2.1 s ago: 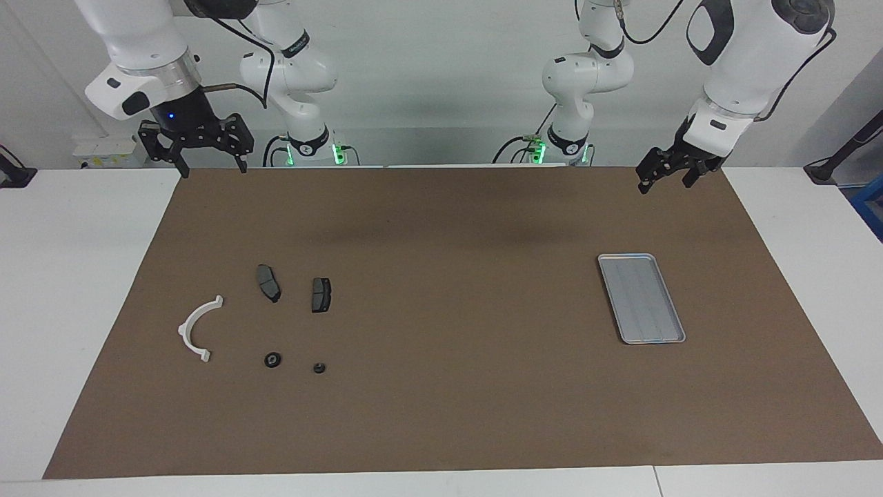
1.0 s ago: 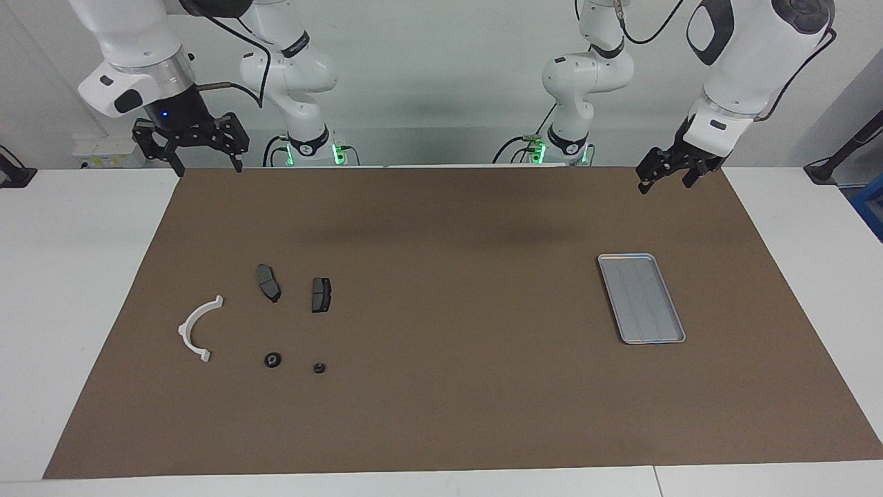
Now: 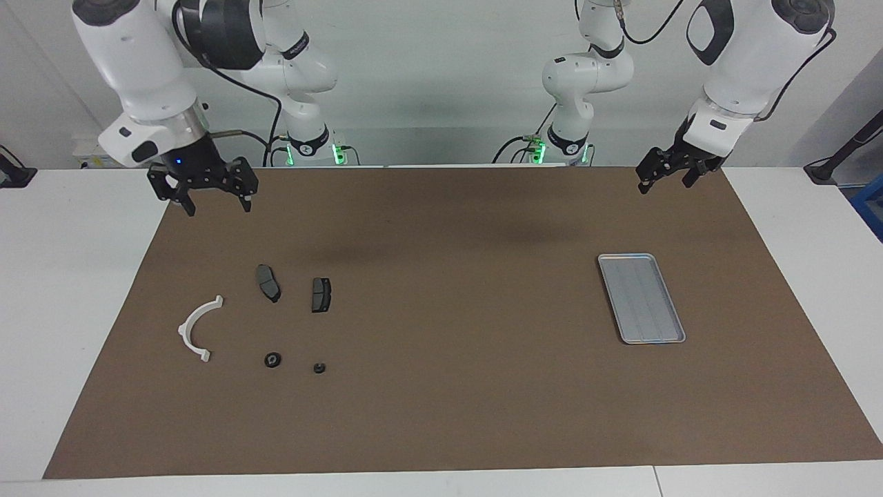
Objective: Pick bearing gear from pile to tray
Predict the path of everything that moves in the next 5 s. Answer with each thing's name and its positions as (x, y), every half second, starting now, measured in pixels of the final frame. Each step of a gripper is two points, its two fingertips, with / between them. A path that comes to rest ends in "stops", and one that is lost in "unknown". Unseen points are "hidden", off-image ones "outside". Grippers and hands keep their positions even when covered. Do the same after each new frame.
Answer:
small black bearing gear: (319, 369) (319, 369) (319, 369) (319, 369) (319, 369) (319, 369) (319, 369) (319, 369) (319, 368) (318, 365) (334, 306)
robot's right gripper: (195, 211)/(246, 208) (261, 284)/(306, 285) (295, 327)/(336, 333) (302, 351)/(340, 361) (292, 360)/(327, 370) (303, 358)/(337, 367) (307, 360)/(334, 368) (308, 368)/(328, 373) (312, 370)/(321, 373) (311, 364)/(321, 367) (309, 298)/(320, 301)

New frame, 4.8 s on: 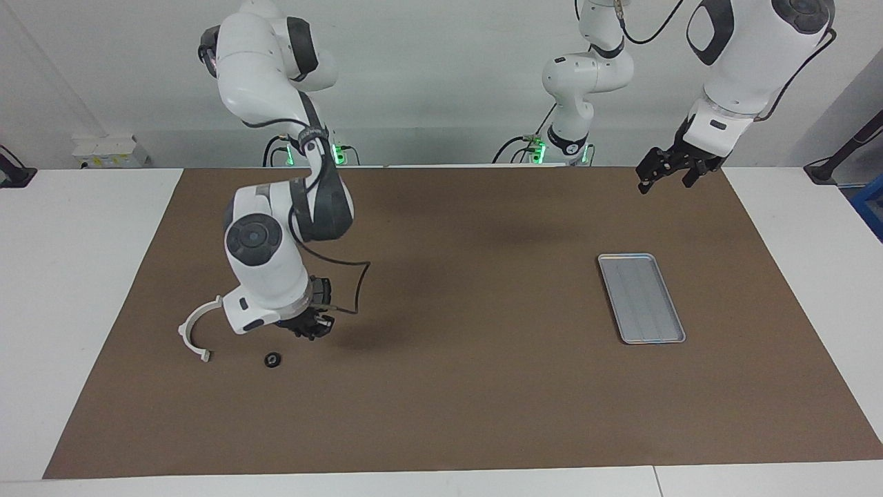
small black bearing gear: (312, 337) (364, 266) (460, 238) (480, 270) (489, 298) (481, 305) stops
robot's left gripper: (645, 190)/(686, 184) (645, 190)/(686, 184) (645, 190)/(686, 184) (645, 190)/(686, 184) (645, 190)/(686, 184) (645, 190)/(686, 184) (645, 190)/(686, 184) (648, 191)/(689, 185) (609, 225)/(649, 217) (496, 292)/(533, 279) (469, 317)/(503, 303)
robot's right gripper: (302, 334)/(312, 337) (352, 262)/(363, 264) (451, 232)/(462, 236) (474, 267)/(484, 271) (480, 296)/(489, 299) (474, 305)/(483, 309) (474, 307)/(483, 311) (454, 297)/(487, 313) (364, 302)/(407, 314) (263, 321)/(310, 327) (231, 342)/(275, 347)

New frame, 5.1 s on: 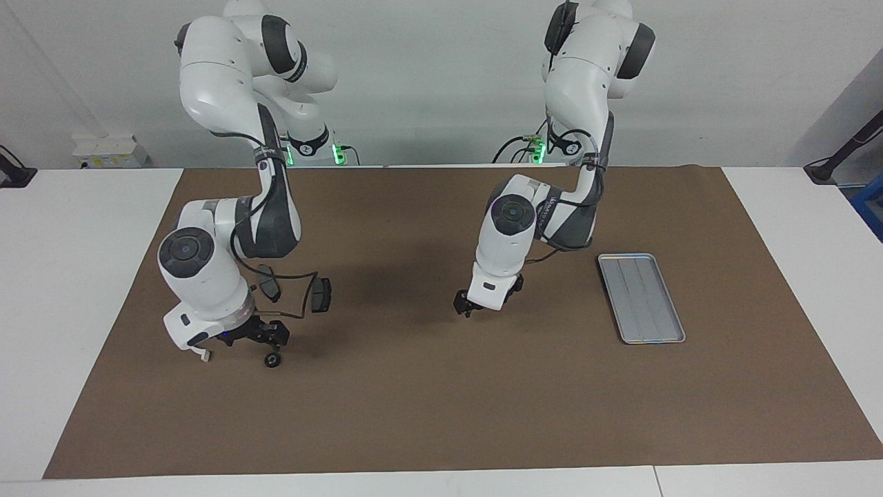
small black bearing gear: (477, 305) (477, 305) (477, 306) (477, 307) (524, 290) (623, 277) stops
large black bearing gear: (273, 360) (273, 360) (273, 360) (273, 360) (273, 360) (271, 360) (283, 339) (376, 286) (454, 267) (487, 276) (490, 292)
robot's left gripper: (468, 315)/(501, 302) (463, 314)/(496, 299) (467, 315)/(494, 304) (474, 311)/(483, 308) (532, 292)/(541, 288) (631, 276)/(640, 274) (637, 281)/(645, 280) (631, 279)/(639, 277) (625, 280)/(638, 278) (628, 280)/(662, 275) (617, 281)/(652, 275)
robot's right gripper: (233, 343)/(276, 347) (238, 348)/(279, 353) (246, 354)/(286, 360) (253, 358)/(288, 363) (259, 360)/(278, 363) (260, 360)/(275, 362) (267, 345)/(283, 347) (365, 281)/(382, 284) (453, 255)/(467, 260) (483, 278)/(496, 283) (482, 293)/(495, 298)

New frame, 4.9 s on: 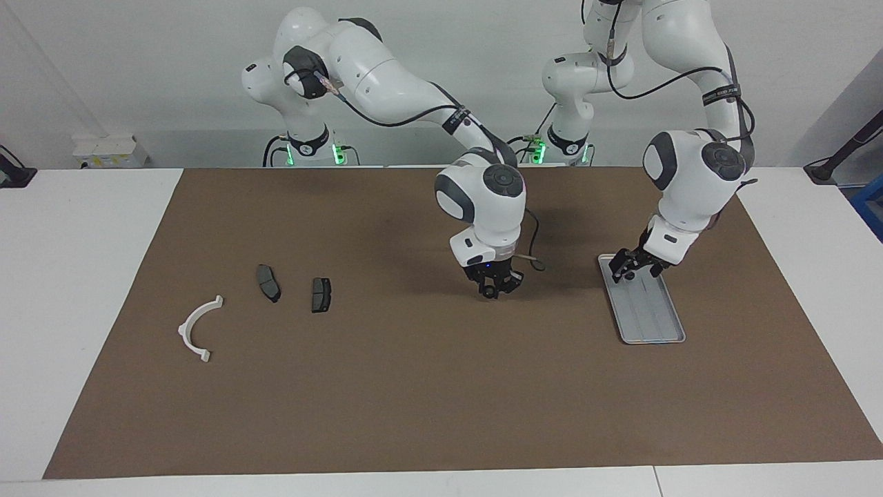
large black bearing gear: (490, 291) (488, 298) (488, 298) (487, 298) (487, 298) (487, 298) (487, 298) (487, 298) (487, 297) (541, 294) (630, 293)
robot's left gripper: (619, 281)/(654, 275) (616, 281)/(651, 275) (599, 281)/(634, 275) (523, 282)/(557, 273) (478, 304)/(511, 292) (472, 302)/(501, 290) (474, 303)/(497, 294) (476, 303)/(496, 295) (480, 303)/(493, 297) (518, 299)/(530, 294) (634, 296)/(647, 292)
robot's right gripper: (483, 291)/(496, 296) (481, 298)/(495, 303) (447, 301)/(481, 317) (389, 304)/(430, 315) (293, 301)/(341, 297) (222, 242)/(274, 232) (205, 186)/(257, 182) (206, 176)/(256, 176) (203, 179)/(252, 180) stops

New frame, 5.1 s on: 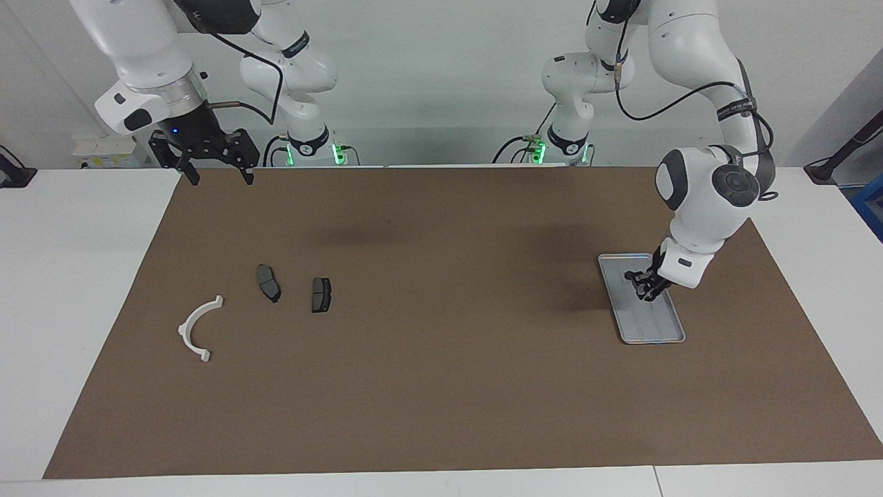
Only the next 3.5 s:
robot's left gripper: (641, 297)/(654, 293) (641, 310)/(653, 307) (633, 310)/(651, 305) (661, 265)/(698, 255) (665, 227)/(702, 217) (663, 211)/(702, 203) (664, 208)/(703, 200) (665, 197)/(705, 188)

